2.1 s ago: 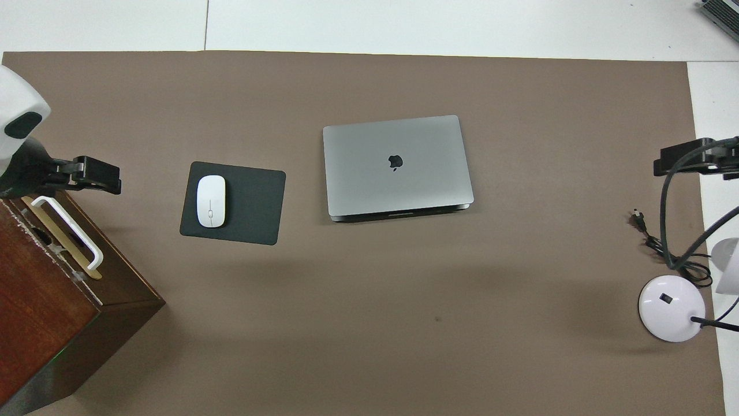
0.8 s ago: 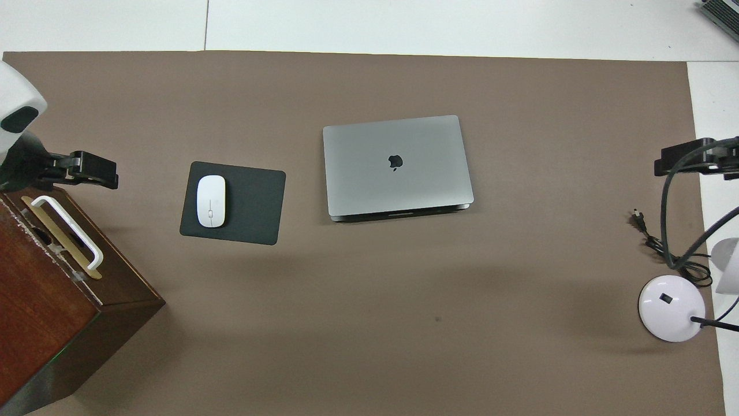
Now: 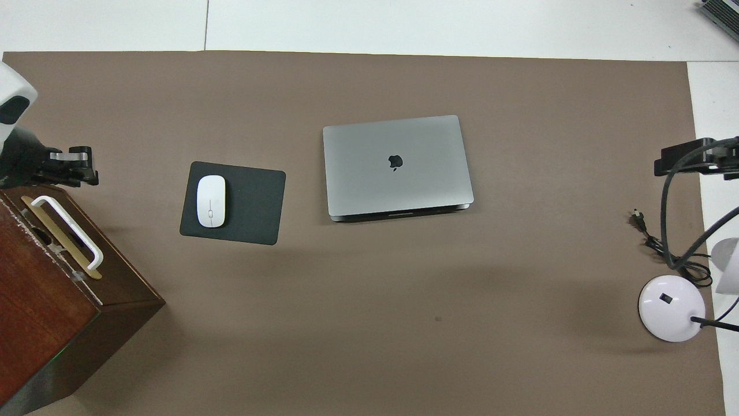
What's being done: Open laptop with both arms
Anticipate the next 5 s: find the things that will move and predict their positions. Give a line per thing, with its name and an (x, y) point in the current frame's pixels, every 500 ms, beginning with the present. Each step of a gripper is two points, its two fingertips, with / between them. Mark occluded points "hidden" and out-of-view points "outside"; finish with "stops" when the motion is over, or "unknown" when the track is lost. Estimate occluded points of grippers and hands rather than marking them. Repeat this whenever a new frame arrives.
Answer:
robot's left gripper: (93, 177)/(73, 179) (134, 195)/(133, 195) (175, 196)/(174, 197) (225, 197)/(225, 198) (258, 190)/(259, 190) (277, 195)/(277, 195) (290, 201)/(290, 202) (294, 211)/(294, 211) (302, 212)/(302, 213) (319, 217)/(319, 217) (321, 213)/(321, 214)
robot's right gripper: (726, 172)/(661, 168) (726, 172)/(660, 168) (710, 171)/(645, 169) (632, 167)/(572, 183) (583, 164)/(533, 199) (539, 151)/(503, 200) (522, 140)/(497, 193) (499, 143)/(481, 196) (479, 142)/(467, 193) (460, 148)/(453, 198) (441, 161)/(434, 208)

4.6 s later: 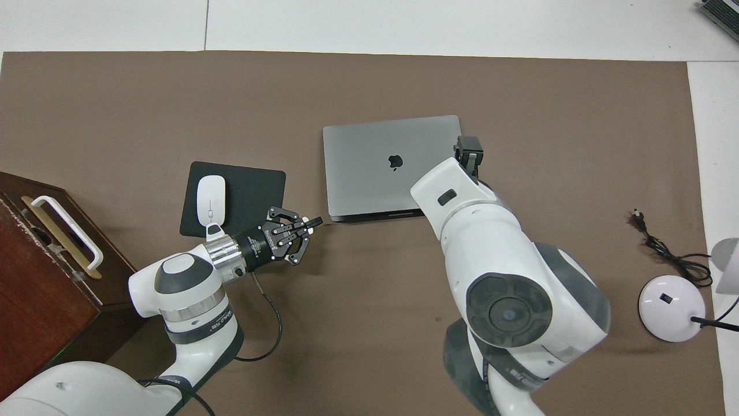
robot's left gripper: (319, 216)/(319, 217) (321, 213)/(321, 214) (328, 210)/(328, 211) (329, 209)/(329, 210) (332, 209)/(333, 209) stops
robot's right gripper: (458, 151)/(449, 200) (432, 165)/(427, 211) (416, 172)/(413, 216) (415, 175)/(411, 217) (410, 180)/(406, 219) (409, 180)/(406, 219) (405, 185)/(401, 223) (407, 178)/(402, 216) stops

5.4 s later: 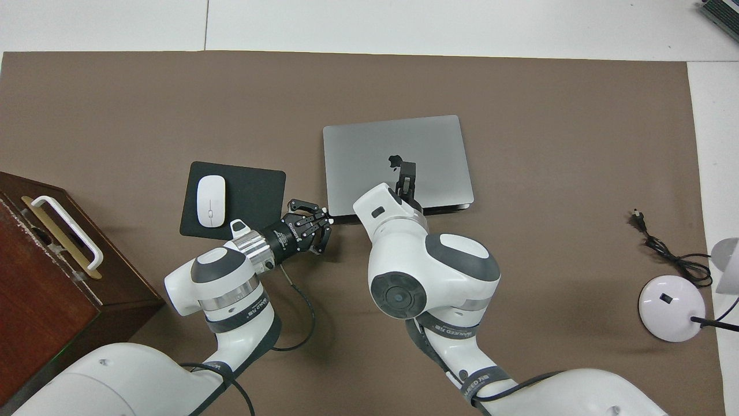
robot's right gripper: (406, 169)/(400, 208) (406, 173)/(401, 211) (401, 178)/(396, 216) (401, 178)/(395, 216) (401, 177)/(395, 214) (404, 170)/(397, 207) (403, 167)/(395, 205) (401, 165)/(394, 203) (402, 157)/(394, 196) (402, 153)/(394, 192) (402, 148)/(393, 187)

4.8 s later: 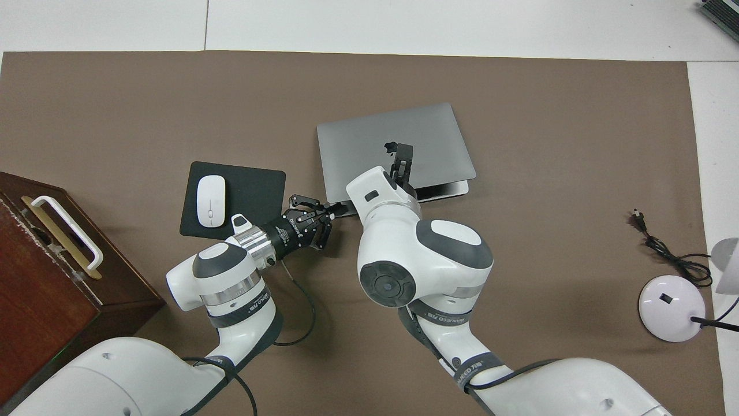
robot's right gripper: (402, 151)/(393, 190) (401, 143)/(393, 182) (402, 134)/(394, 174) (404, 129)/(398, 169) (400, 123)/(393, 163) (397, 112)/(390, 154) (395, 107)/(388, 149) (397, 86)/(389, 129) (401, 73)/(392, 117) (398, 63)/(390, 109) (400, 50)/(393, 98)

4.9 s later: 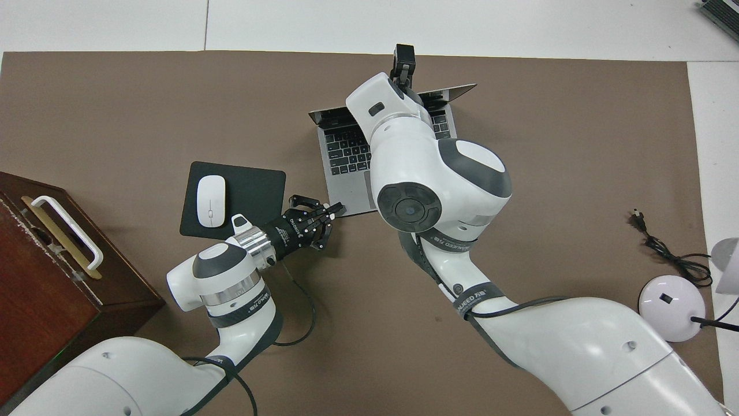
robot's left gripper: (338, 202)/(338, 202) (338, 202)/(338, 202) (338, 202)/(338, 202) (338, 202)/(338, 202) (338, 202)/(338, 202) (338, 202)/(338, 202) (338, 202)/(338, 202) (332, 195)/(332, 195) (320, 175)/(320, 175) (314, 160)/(314, 160) (297, 136)/(297, 136)
robot's right gripper: (399, 54)/(391, 101) (401, 44)/(394, 92) (399, 38)/(393, 87) (399, 31)/(392, 79) (400, 29)/(391, 78) (413, 39)/(402, 88) (428, 48)/(411, 98) (455, 64)/(422, 112) (509, 85)/(458, 122) (596, 107)/(530, 130) (647, 133)/(575, 140)

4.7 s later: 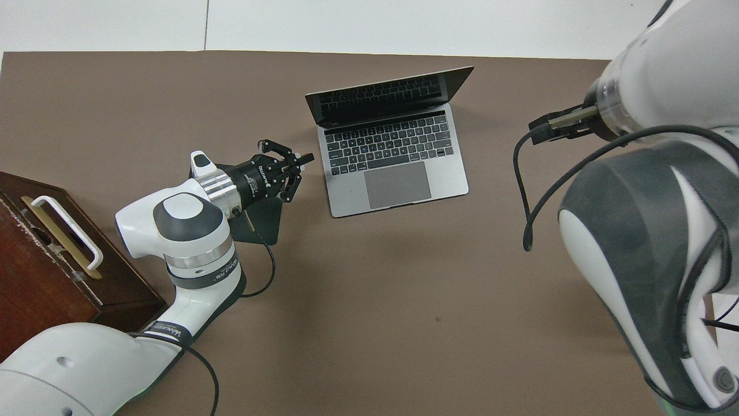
robot's left gripper: (307, 150)/(307, 150) (283, 127)/(283, 127) (258, 109)/(258, 109) (221, 102)/(220, 103) (185, 117)/(185, 118) (135, 149)/(134, 150) (97, 188)/(89, 192) (104, 180)/(49, 206) (95, 185)/(35, 204) (87, 180)/(25, 190) (87, 180)/(26, 188)
robot's right gripper: (623, 118)/(553, 133) (653, 143)/(580, 145) (671, 152)/(600, 148) (681, 154)/(609, 149) (705, 158)/(629, 157) (707, 172)/(637, 168) (682, 176)/(617, 173) (663, 170)/(601, 167) (672, 199)/(609, 198) (684, 212)/(620, 212) (691, 211)/(627, 211)

